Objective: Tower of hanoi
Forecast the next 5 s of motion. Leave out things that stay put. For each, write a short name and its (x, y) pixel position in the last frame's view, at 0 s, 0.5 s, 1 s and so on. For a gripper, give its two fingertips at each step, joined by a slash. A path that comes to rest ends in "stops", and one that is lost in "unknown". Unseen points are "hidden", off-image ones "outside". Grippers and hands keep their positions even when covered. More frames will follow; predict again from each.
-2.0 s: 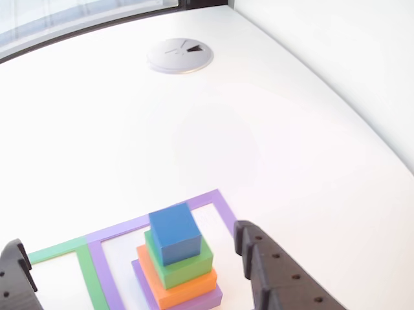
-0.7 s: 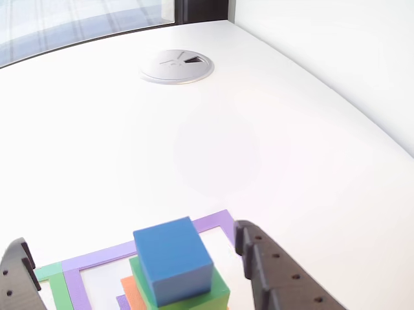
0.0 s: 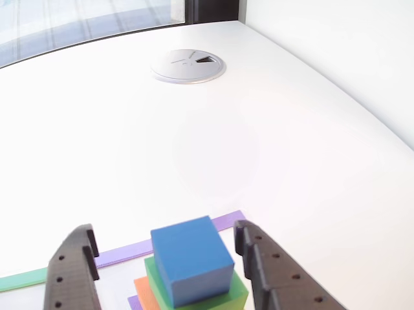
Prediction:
blue cube: (193, 262) (197, 247) (198, 243) (203, 242) (203, 243) (204, 251) (203, 248) (203, 246) stops
green cube: (196, 291) (199, 274) (201, 270) (208, 272) (213, 277) (226, 287) (247, 249) (268, 211) (294, 179) (337, 142) (386, 163)
black gripper: (89, 226)/(237, 223) (123, 223)/(237, 223) (149, 223)/(237, 223) (166, 223)/(238, 223) stops

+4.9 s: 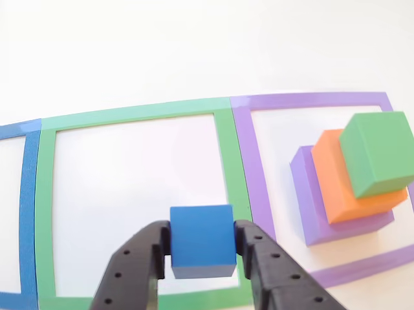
blue cube: (203, 242) (203, 244) (203, 249) (201, 270) (173, 263) (137, 249) (88, 243) (40, 237) hidden hidden hidden
green cube: (380, 154) (408, 195) hidden (413, 212) (351, 212) (272, 207) (190, 184) (108, 161) (88, 264) (147, 277) (134, 266)
black gripper: (168, 223)/(237, 223) (168, 223)/(237, 223) (168, 223)/(237, 223) (132, 223)/(237, 223) (164, 225)/(237, 223) (201, 226)/(237, 223) (181, 224)/(237, 223) (162, 223)/(237, 223) (114, 224)/(237, 223) (96, 226)/(237, 223) (54, 232)/(237, 223)

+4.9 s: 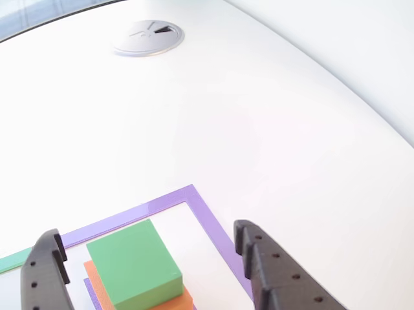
blue cube: hidden hidden hidden hidden hidden hidden hidden (112, 291) (178, 266) (244, 242) (303, 235)
green cube: (135, 268) (130, 260) (150, 255) (170, 251) (187, 247) (191, 248) stops
black gripper: (56, 231)/(237, 223) (47, 233)/(237, 223) (78, 229)/(237, 223) (108, 226)/(237, 223) (134, 223)/(237, 223) (139, 223)/(238, 223) stops

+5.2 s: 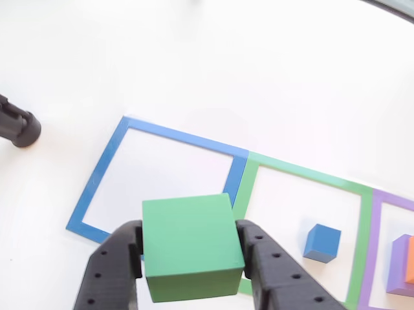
blue cube: (322, 243) (391, 308) (413, 305) hidden hidden hidden hidden hidden (182, 183) (157, 238) (151, 289)
green cube: (192, 248) (192, 248) (192, 248) (192, 247) (191, 247) (179, 286) (149, 287) (92, 229) (59, 189) (0, 246) hidden
black gripper: (140, 223)/(238, 223) (140, 223)/(238, 223) (140, 223)/(238, 223) (140, 223)/(238, 223) (140, 223)/(238, 223) (109, 225)/(237, 223) (112, 226)/(237, 223) (166, 226)/(237, 223) (189, 224)/(237, 223) (61, 231)/(237, 223) (34, 237)/(237, 223)

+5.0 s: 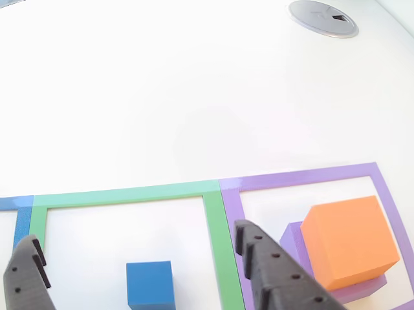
blue cube: (151, 289) (156, 251) (165, 241) (196, 243) (204, 244) stops
green cube: hidden hidden hidden hidden hidden (29, 257) (101, 188) (160, 187) (173, 238) (173, 257) (190, 259)
black gripper: (34, 237)/(237, 223) (34, 236)/(237, 223) (90, 227)/(237, 223) (154, 223)/(238, 223) (167, 223)/(239, 223) stops

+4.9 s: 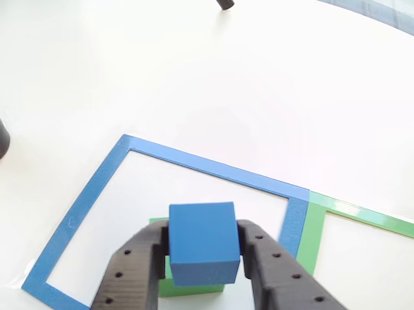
blue cube: (204, 244) (204, 244) (203, 244) (194, 251) (174, 287) (119, 251) (55, 196) (17, 163) hidden hidden hidden
green cube: (186, 255) (204, 274) (198, 273) (186, 275) (168, 304) (118, 265) (59, 209) (14, 180) (0, 187) hidden hidden
black gripper: (167, 223)/(239, 223) (167, 223)/(239, 223) (156, 223)/(238, 223) (124, 224)/(237, 223) (181, 225)/(237, 223) (195, 225)/(237, 223) (197, 225)/(237, 223) (197, 225)/(237, 223) (135, 229)/(237, 223) (34, 237)/(237, 223) (16, 242)/(237, 223)

